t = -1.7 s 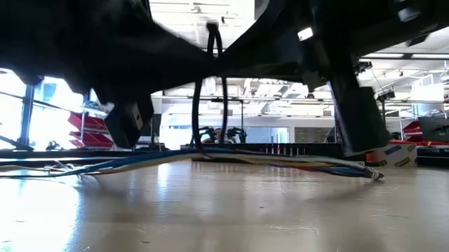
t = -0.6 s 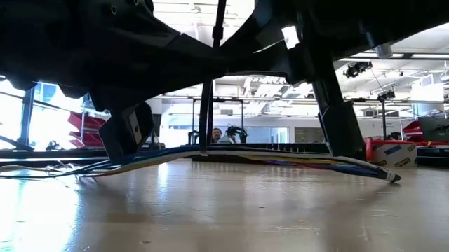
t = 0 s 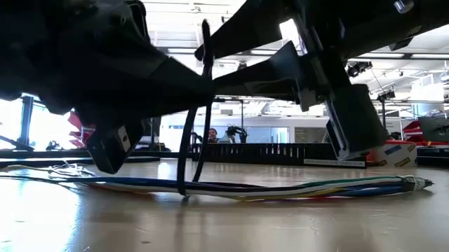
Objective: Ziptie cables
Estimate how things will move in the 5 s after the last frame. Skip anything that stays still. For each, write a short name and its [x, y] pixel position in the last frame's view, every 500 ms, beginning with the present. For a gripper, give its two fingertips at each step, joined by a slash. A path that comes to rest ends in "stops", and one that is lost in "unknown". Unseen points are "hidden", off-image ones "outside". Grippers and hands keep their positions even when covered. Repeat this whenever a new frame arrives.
multicolored wire bundle: [214, 189] [214, 185] [214, 183] [214, 183] [214, 183] [198, 192] [197, 184] [197, 177] [198, 178] [191, 186] [188, 187]
black zip tie: [197, 109] [183, 126] [184, 129] [185, 128] [180, 130] [181, 142] [194, 124] [207, 105] [210, 104] [203, 109] [204, 107]
robot's left gripper: [215, 99]/[215, 99] [196, 133]/[196, 133] [212, 115]/[212, 115] [212, 115]/[212, 115] [212, 120]/[212, 120] [216, 79]/[213, 60] [226, 42]/[227, 26] [244, 43]/[242, 13] [261, 39]/[262, 26] [246, 36]/[246, 35] [232, 57]/[232, 56]
robot's right gripper: [204, 87]/[198, 60] [231, 69]/[229, 44] [221, 79]/[233, 93] [203, 71]/[219, 92] [224, 78]/[224, 79] [229, 88]/[229, 88] [237, 81]/[237, 81] [247, 29]/[247, 29] [246, 32]/[246, 32] [261, 49]/[261, 49] outside

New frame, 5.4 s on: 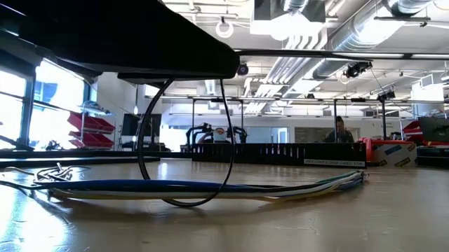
multicolored wire bundle: [188, 190] [188, 191] [188, 191] [188, 191] [184, 176] [166, 160] [150, 169] [141, 189] [137, 199] stops
black zip tie: [205, 114] [205, 112] [205, 112] [205, 112] [213, 98] [245, 87] [269, 89] [280, 119] [289, 156] [292, 159] [295, 160]
robot's left gripper: [240, 66]/[240, 65] [242, 62]/[242, 61] [241, 60]/[241, 59] [242, 62]/[242, 61] [243, 60]/[243, 59] [216, 118]/[216, 118] [199, 189]/[198, 189] [197, 200]/[196, 200] [198, 199]/[198, 200] [207, 187]/[207, 187] [211, 182]/[210, 183]
robot's right gripper: outside [268, 29]/[265, 47] [255, 68]/[255, 74] [247, 62]/[248, 68] [276, 37]/[275, 37] outside outside outside outside [235, 174]/[235, 161] [225, 166]/[227, 163]

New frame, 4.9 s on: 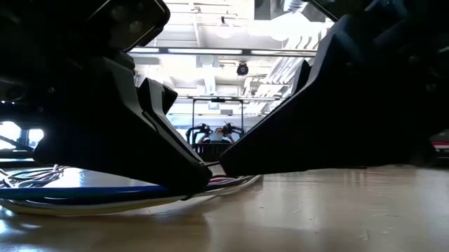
black zip tie: [295, 161] [299, 163] [303, 167] [303, 175] [298, 185] [289, 163] [293, 165] [300, 173] [302, 177] [291, 174] [291, 171]
robot's left gripper: [210, 183]/[210, 183] [214, 178]/[205, 188] [221, 186]/[219, 189] [209, 196]/[208, 197] [193, 206]/[192, 207] [198, 201]/[197, 202] [200, 198]/[200, 199] [201, 197]/[200, 198] [195, 202]/[194, 203] [187, 203]/[185, 204] [189, 201]/[187, 203]
robot's right gripper: [223, 166]/[227, 161] [233, 172]/[233, 172] [233, 172]/[233, 171] [269, 191]/[269, 191] [412, 214]/[412, 214] [341, 43]/[326, 63] [213, 164]/[223, 160] [207, 184]/[211, 182] [267, 209]/[267, 209] [319, 165]/[319, 164] [211, 148]/[217, 144]

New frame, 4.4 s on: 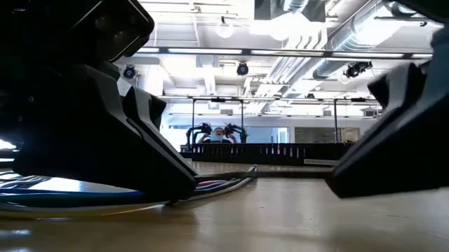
multicolored wire bundle: [130, 200] [130, 200] [130, 199] [127, 197] [123, 195] [120, 193] [128, 192] [130, 191] [130, 191] [140, 189] [203, 188]
black zip tie: [291, 174] [291, 172] [291, 170] [289, 173] [287, 180] [285, 186] [287, 159] [293, 165] [298, 178] [303, 180] [338, 160]
robot's left gripper: [184, 207]/[183, 208] [189, 201]/[187, 203] [192, 197]/[191, 198] [196, 193]/[190, 199] [197, 191]/[195, 194] [174, 193]/[173, 194] [177, 101]/[165, 94] [162, 111]/[155, 103] [120, 160]/[102, 156] [119, 143]/[102, 139] [131, 132]/[117, 130]
robot's right gripper: [331, 188]/[331, 188] [226, 127]/[230, 126] [208, 184]/[213, 175] [212, 178]/[212, 178] [213, 178]/[213, 178] [291, 207]/[291, 207] [310, 145]/[309, 144] [303, 75]/[285, 72] [243, 174]/[222, 161] [267, 188]/[263, 186] outside

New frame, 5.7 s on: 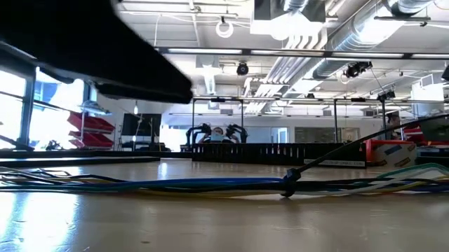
multicolored wire bundle: [228, 188] [224, 188] [224, 188] [224, 188] [224, 188] [224, 188] [224, 188] [226, 180] [234, 142] [260, 132] [253, 79]
black zip tie: [355, 144] [352, 148] [352, 148] [352, 148] [352, 148] [352, 148] [352, 148] [351, 137] [345, 87] [414, 24] hidden
black slotted cable tray: [279, 154] [279, 154] [279, 154] [270, 154] [268, 154] [276, 155] [284, 156] [289, 157] stops
robot's left gripper: [195, 97]/[194, 89] [275, 105]/[279, 106] [258, 132]/[259, 133] [257, 145]/[258, 146] [259, 156]/[259, 156] [271, 158]/[272, 158] [279, 75]/[281, 66] [229, 44]/[221, 23] [278, 152]/[286, 154] [256, 163]/[259, 171] [209, 165]/[209, 165]
robot's right gripper: outside outside outside outside outside outside [426, 191]/[386, 175] outside outside outside outside

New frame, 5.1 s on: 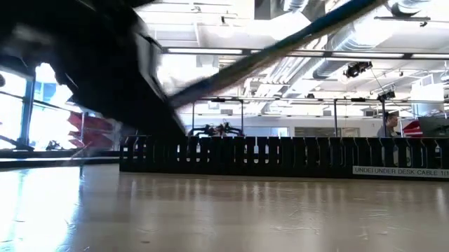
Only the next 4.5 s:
multicolored wire bundle: [249, 66] [248, 70] [258, 130] [267, 144] [272, 151] [274, 154] [275, 158] stops
black zip tie: hidden [413, 40] [364, 143] [344, 141] [339, 139] [340, 124] [340, 100] [344, 78] stops
robot's left gripper: [187, 138]/[187, 138] [134, 97]/[134, 97] [111, 147]/[110, 148] [94, 137]/[91, 141] [112, 108]/[110, 111] [160, 95]/[159, 97] [158, 96]/[158, 97] [108, 89]/[114, 90] [77, 146]/[90, 149] [130, 149]/[135, 148]
robot's right gripper: outside [426, 36]/[426, 36] [382, 99]/[382, 99] [383, 98]/[383, 98] [383, 69]/[383, 69] [403, 93]/[402, 92] [410, 85]/[397, 75] outside outside outside/[428, 8]

